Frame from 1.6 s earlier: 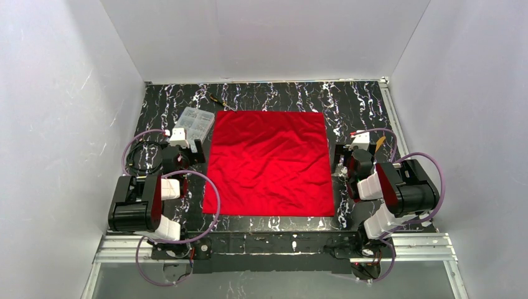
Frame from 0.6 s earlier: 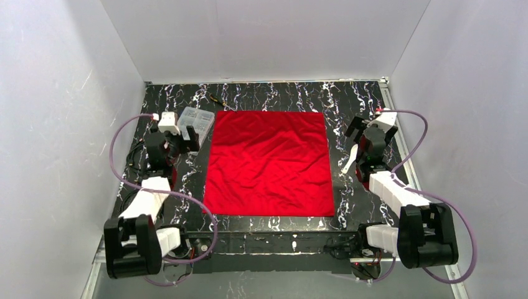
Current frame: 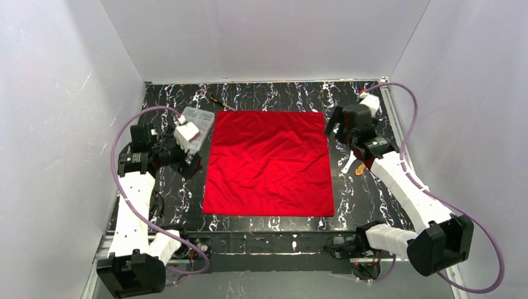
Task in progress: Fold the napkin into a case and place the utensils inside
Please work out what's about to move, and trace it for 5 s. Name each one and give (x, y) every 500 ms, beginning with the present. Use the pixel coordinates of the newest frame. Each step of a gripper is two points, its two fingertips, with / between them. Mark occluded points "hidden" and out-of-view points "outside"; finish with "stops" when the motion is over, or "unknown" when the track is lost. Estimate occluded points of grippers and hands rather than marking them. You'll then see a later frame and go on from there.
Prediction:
red cloth napkin: (269, 162) (269, 162) (269, 162) (269, 162) (269, 162) (270, 161) (271, 159) (271, 153) (250, 152) (218, 164) (218, 165)
left gripper: (200, 168)/(196, 150) (210, 174)/(206, 180) (219, 180)/(216, 209) (219, 184)/(213, 215) (219, 194)/(208, 220) (222, 187)/(216, 205) (224, 178)/(223, 184) (219, 156)/(219, 160) (191, 121)/(193, 126) (194, 129)/(197, 133) (198, 130)/(200, 134)
right gripper: (328, 131)/(356, 139) (325, 169)/(349, 177) (323, 207)/(342, 215) (321, 207)/(338, 215) (321, 206)/(337, 215) (324, 201)/(335, 208) (328, 192)/(332, 196) (341, 172)/(344, 179) (369, 135)/(377, 157) (324, 147)/(332, 162) (260, 180)/(265, 198)

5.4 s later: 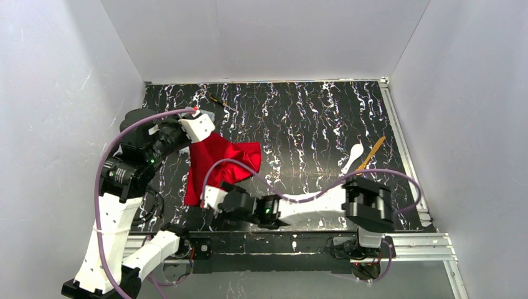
red cloth napkin: (218, 164) (218, 164) (217, 164) (221, 157) (263, 150) (264, 143) (274, 131) (265, 167) (275, 156) stops
left gripper: (203, 131)/(205, 135) (202, 131)/(203, 135) (201, 131)/(202, 135) (197, 129)/(199, 133) (195, 98)/(195, 103) (190, 108)/(192, 111) (178, 113)/(180, 117) (223, 110)/(225, 114) (234, 112)/(236, 117) (230, 106)/(238, 118) (225, 108)/(237, 128)
right gripper: (210, 208)/(214, 226) (212, 194)/(204, 213) (219, 197)/(222, 203) (264, 142)/(266, 147) (303, 96)/(306, 101) (317, 94)/(319, 99) (365, 75)/(367, 80) (306, 104)/(309, 106) (313, 109)/(319, 110) (310, 111)/(331, 109) (306, 121)/(340, 119)

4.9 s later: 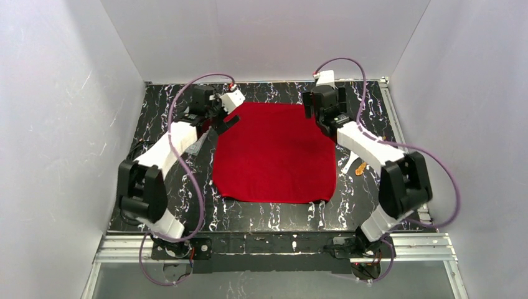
red cloth napkin: (275, 152) (275, 152) (275, 152) (275, 152) (275, 153) (277, 156) (275, 164) (275, 163) (277, 153) (277, 145) (277, 143)
left gripper: (226, 101)/(239, 119) (221, 163)/(220, 189) (227, 170)/(226, 194) (232, 176)/(232, 198) (234, 182)/(234, 199) (234, 192)/(234, 200) (228, 201)/(227, 206) (229, 193)/(229, 198) (234, 162)/(235, 167) (234, 131)/(235, 135) (233, 124)/(235, 128)
right gripper: (307, 112)/(342, 109) (301, 183)/(330, 186) (307, 189)/(329, 194) (312, 194)/(327, 201) (318, 198)/(326, 204) (322, 198)/(328, 202) (324, 206)/(329, 208) (323, 194)/(328, 196) (325, 169)/(330, 171) (328, 146)/(333, 149) (326, 135)/(331, 138)

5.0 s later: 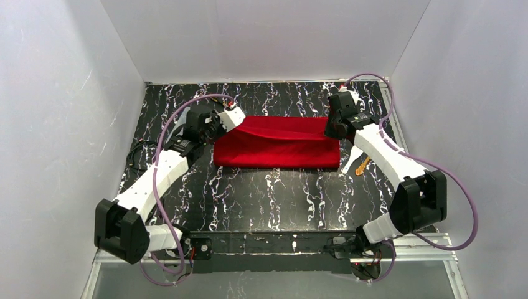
red cloth napkin: (277, 143) (277, 141) (278, 141) (279, 141) (279, 141) (279, 141) (279, 141) (279, 141) (278, 145) (270, 155) (269, 157)
left gripper: (233, 124)/(235, 128) (233, 120)/(236, 124) (232, 130)/(237, 140) (230, 141)/(237, 157) (231, 148)/(236, 167) (224, 146)/(230, 167) (229, 147)/(233, 167) (234, 155)/(235, 162) (232, 162)/(232, 167) (223, 179)/(221, 191) (228, 149)/(231, 171)
right gripper: (326, 135)/(331, 137) (323, 130)/(328, 132) (316, 128)/(326, 131) (309, 127)/(325, 131) (277, 139)/(295, 141) (255, 140)/(274, 141) (289, 131)/(309, 137) (306, 130)/(325, 137) (311, 134)/(329, 140) (318, 140)/(335, 148) (315, 127)/(333, 136)

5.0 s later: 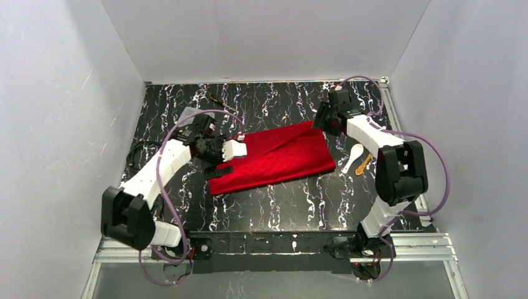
left gripper: (229, 147)/(232, 169) (233, 154)/(229, 181) (235, 152)/(231, 172) (232, 151)/(232, 161) (230, 150)/(231, 160) (224, 151)/(226, 167) (227, 153)/(226, 170) (232, 154)/(229, 169) (230, 153)/(230, 162) (228, 140)/(231, 148) (226, 138)/(229, 146)

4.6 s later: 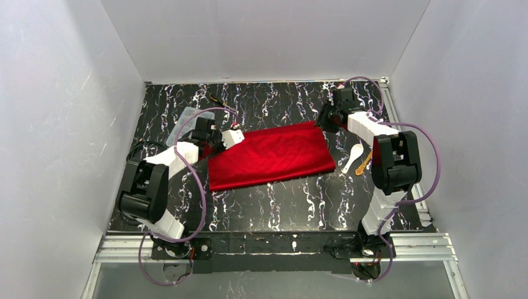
left gripper: (228, 138)/(230, 146) (226, 138)/(229, 146) (224, 137)/(228, 146) (218, 126)/(232, 143) (218, 127)/(231, 145) (224, 136)/(236, 155) (228, 137)/(239, 156) (225, 152)/(231, 174) (226, 162)/(232, 183) (228, 165)/(233, 185) (230, 165)/(233, 180)
right gripper: (318, 125)/(332, 131) (317, 126)/(331, 133) (316, 128)/(330, 135) (313, 122)/(330, 130) (312, 122)/(328, 129) (315, 121)/(331, 128) (321, 120)/(337, 128) (307, 112)/(325, 117) (309, 116)/(324, 121) (313, 120)/(323, 123) (322, 124)/(328, 126)

